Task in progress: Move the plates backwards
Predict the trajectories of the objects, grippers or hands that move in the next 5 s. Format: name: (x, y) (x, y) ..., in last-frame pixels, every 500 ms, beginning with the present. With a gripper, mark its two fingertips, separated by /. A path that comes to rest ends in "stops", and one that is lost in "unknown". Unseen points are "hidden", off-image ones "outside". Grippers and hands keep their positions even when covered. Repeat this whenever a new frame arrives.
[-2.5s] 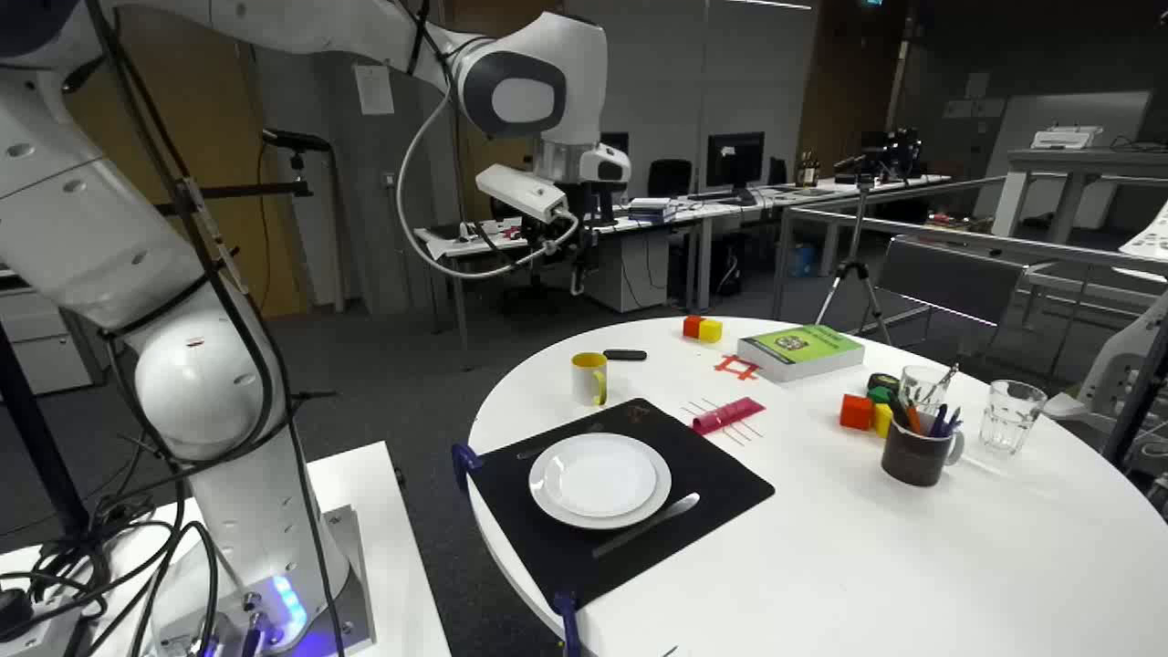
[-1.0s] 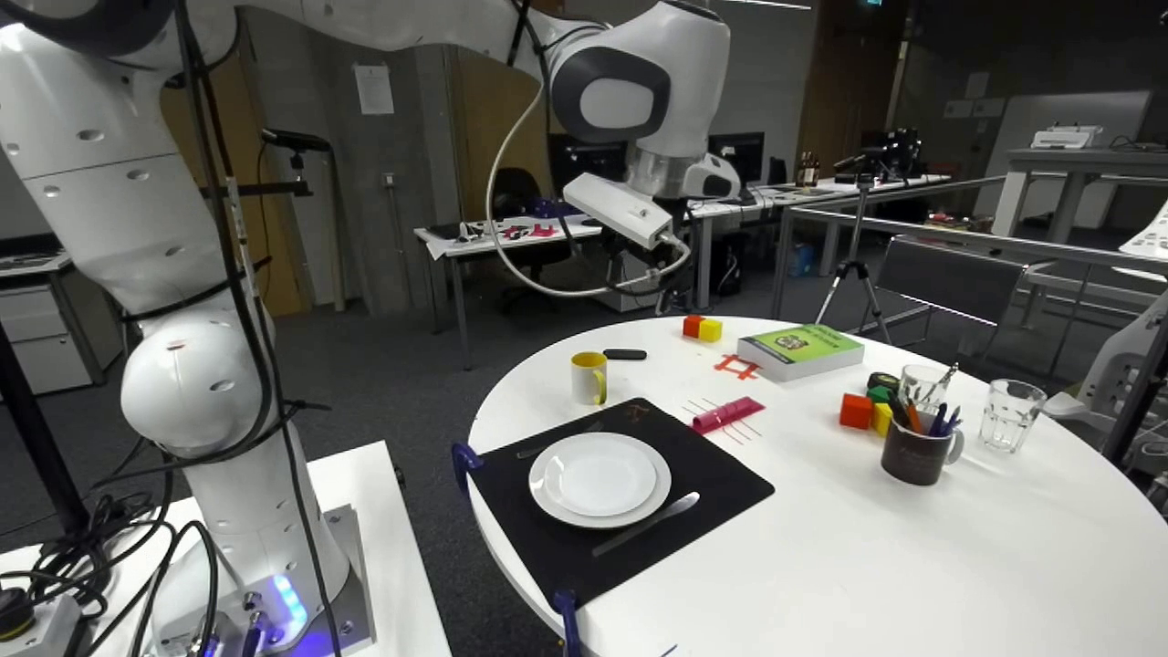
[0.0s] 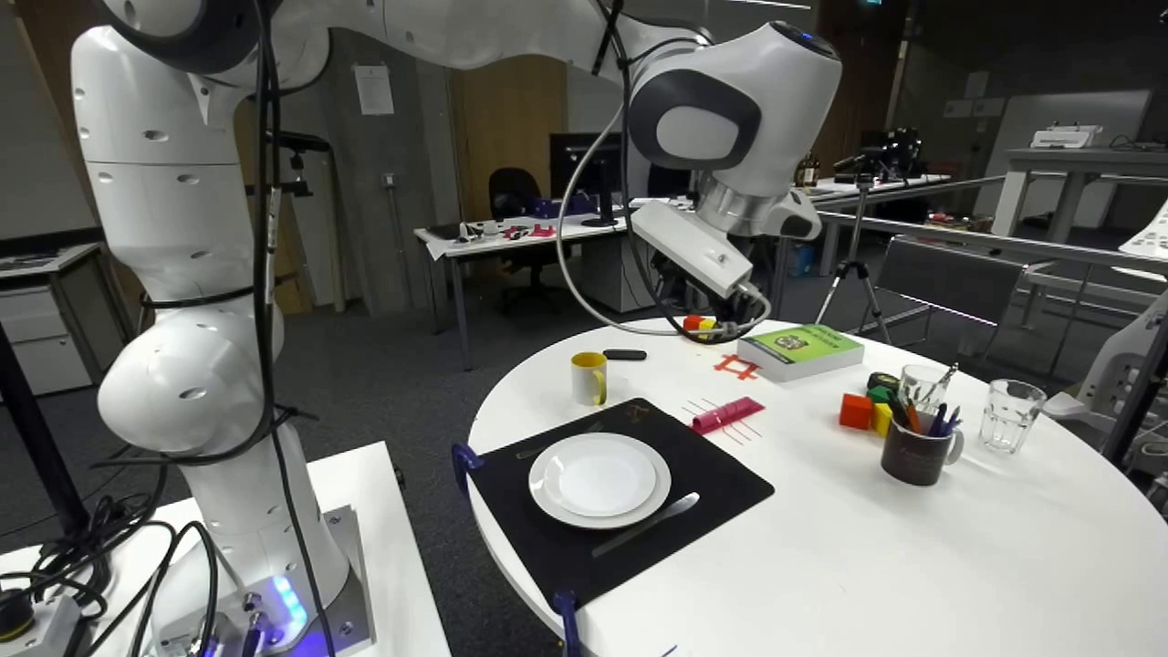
gripper: (712, 343)/(664, 305) (711, 369)/(661, 328) (706, 392)/(656, 349) (698, 414)/(651, 369) (697, 424)/(649, 379) (697, 424)/(649, 379) (690, 431)/(644, 387) (698, 447)/(654, 404) (702, 459)/(659, 416) (701, 470)/(662, 427) (702, 477)/(666, 434)

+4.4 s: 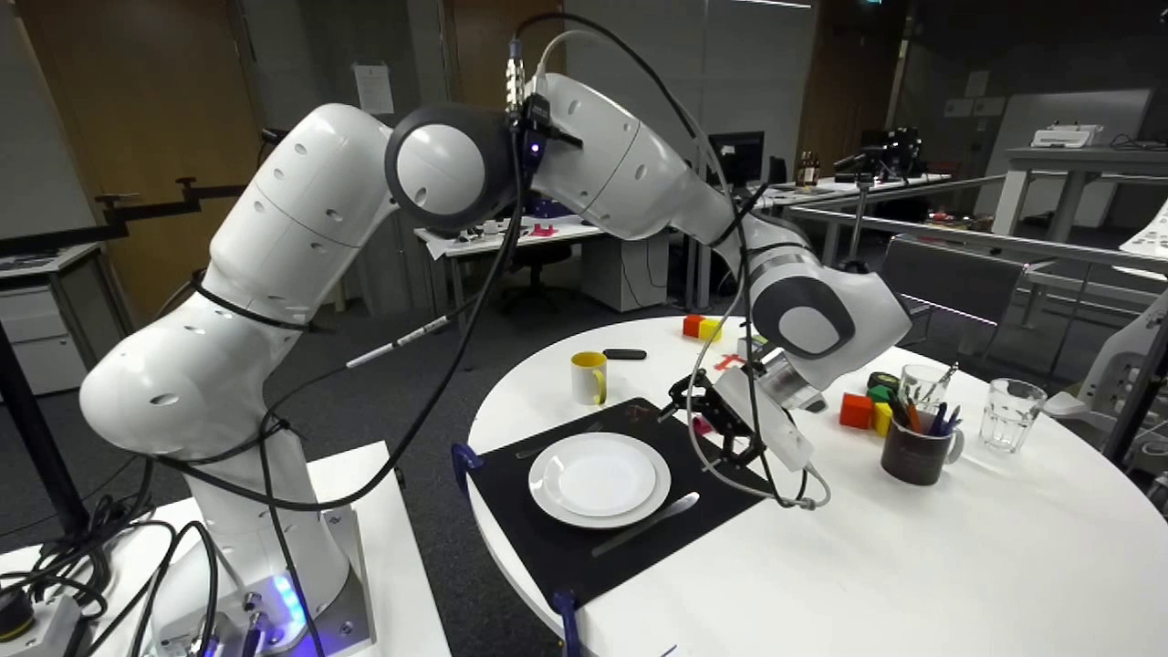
gripper: (701, 468)/(661, 425) (702, 476)/(665, 432) (703, 483)/(668, 440) (699, 486)/(665, 444) (687, 480)/(656, 439) (675, 484)/(646, 443) (667, 484)/(640, 444) (667, 484)/(640, 444) (665, 483)/(651, 462) (660, 475)/(659, 474) (659, 471)/(658, 470)

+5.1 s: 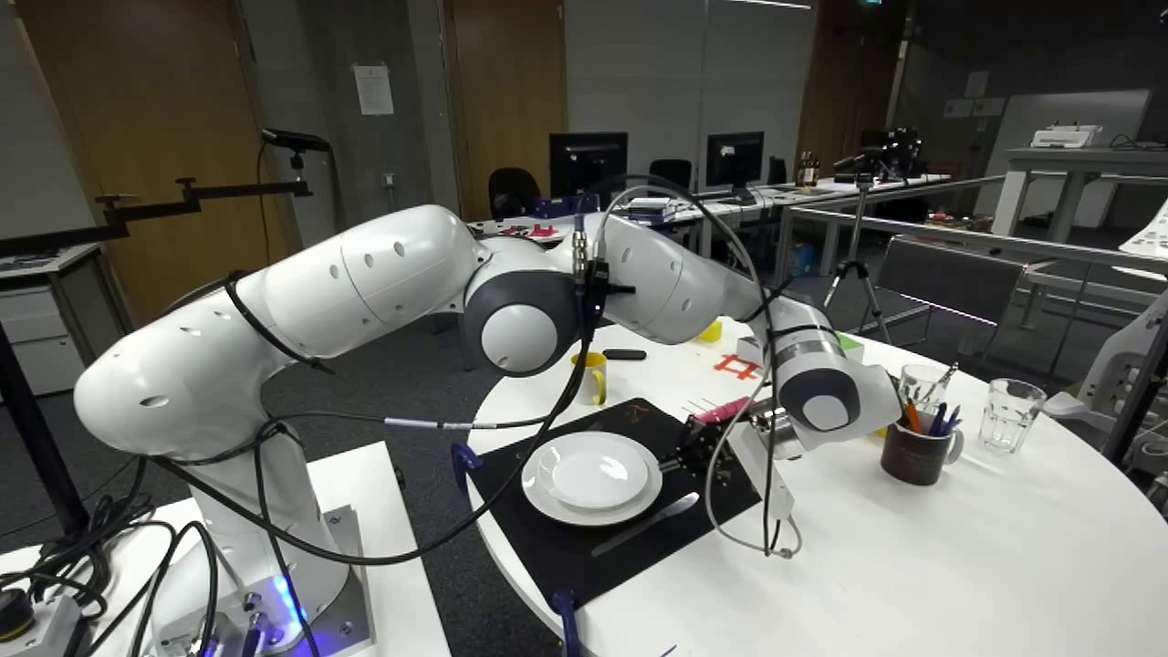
gripper: (659, 469)/(658, 469) (663, 476)/(655, 463) (674, 490)/(652, 454) (676, 496)/(651, 453) (664, 495)/(643, 454) (652, 489)/(640, 465) (644, 481)/(643, 479) (640, 478)/(639, 476) (639, 484)/(638, 481) (645, 487)/(644, 485) (653, 484)/(652, 482)

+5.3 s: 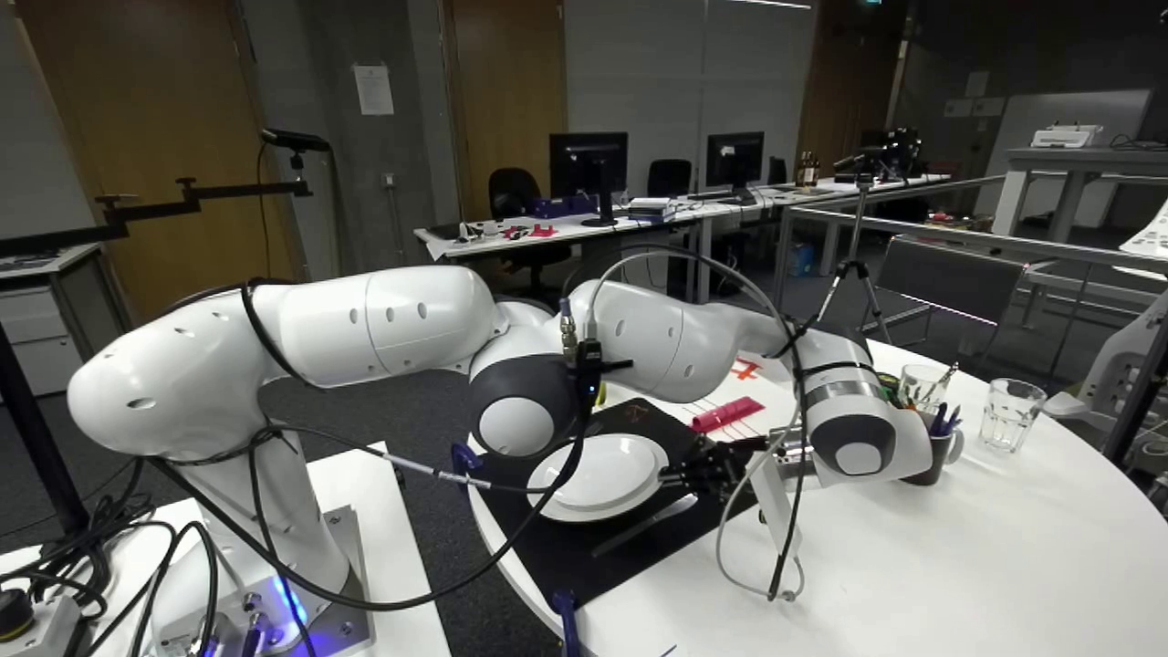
large white plate: (597, 478) (607, 472) (613, 467) (622, 457) (631, 443) (643, 438) (656, 433) (672, 427) (688, 421) (700, 419) (713, 418)
small white plate: (599, 473) (609, 467) (615, 462) (623, 450) (633, 436) (645, 431) (658, 425) (674, 419) (690, 414) (702, 412) (714, 411)
gripper: (657, 482)/(656, 480) (666, 479)/(665, 476) (671, 479)/(671, 477) (678, 470)/(677, 467) (687, 461)/(686, 458) (696, 457)/(696, 455) (708, 456)/(707, 454) (721, 454)/(720, 451) (734, 453)/(734, 450) (744, 452)/(744, 450) (756, 454)/(756, 451)

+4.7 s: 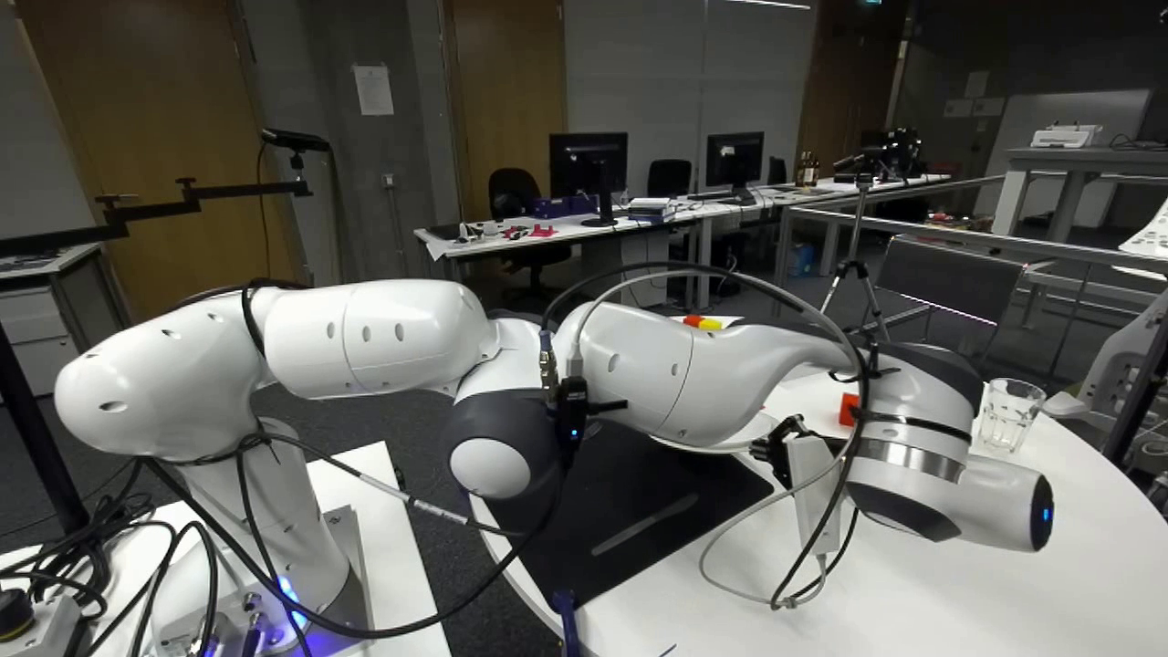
large white plate: (706, 418) (719, 418) (746, 416) (774, 418) (782, 417) (783, 416) (784, 417) (785, 419) stops
small white plate: (708, 411) (721, 411) (748, 409) (776, 411) (783, 410) (785, 409) (786, 410) (787, 412) stops
gripper: (750, 453)/(749, 450) (760, 454)/(760, 452) (774, 455)/(774, 453) (793, 460)/(793, 457) (806, 461)/(806, 458) (813, 459)/(813, 457) (818, 458)/(818, 455) (821, 459)/(821, 456) (819, 462)/(819, 459) stops

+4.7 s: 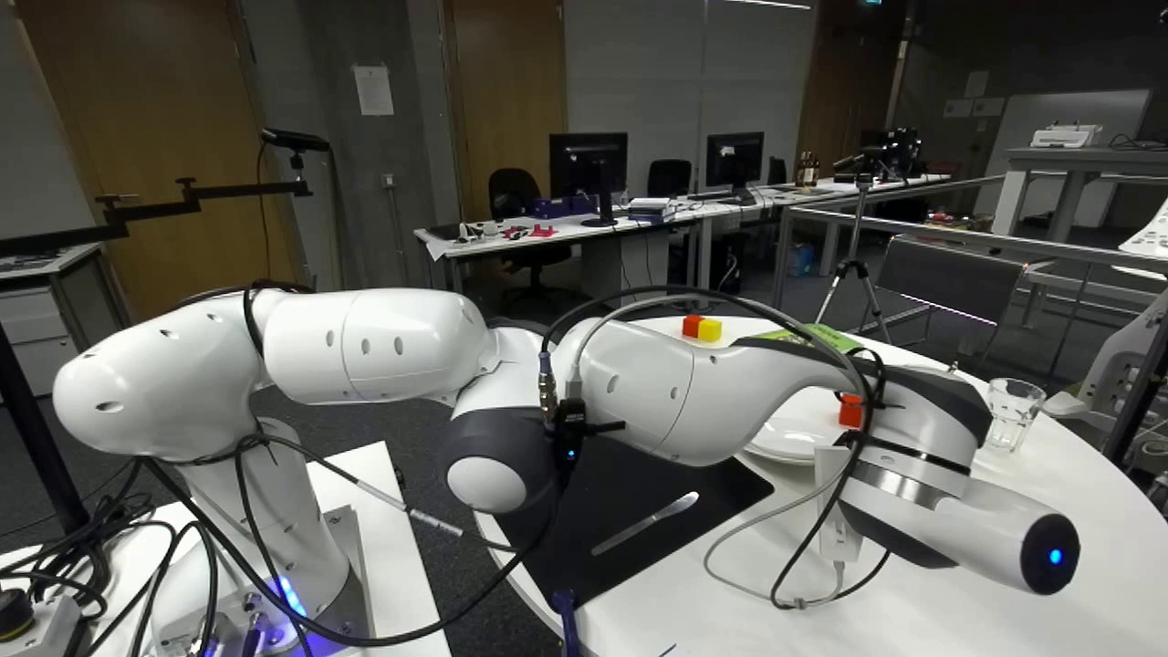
large white plate: (787, 425) (789, 427) (791, 428) (793, 430) (795, 433) (797, 435) (799, 439) (801, 444) (804, 449) (806, 455) (808, 460)
small white plate: (788, 418) (790, 419) (793, 421) (795, 423) (797, 426) (799, 430) (801, 434) (803, 438) (806, 443) (808, 449) (810, 455)
gripper: (817, 467)/(817, 464) (817, 469)/(816, 467) (823, 472)/(823, 469) (827, 473)/(827, 471) (826, 477)/(826, 474) (824, 481)/(824, 479) (822, 486)/(822, 483) (821, 491)/(821, 488) (819, 495)/(819, 491) (818, 506)/(819, 483) (818, 508)/(819, 480)

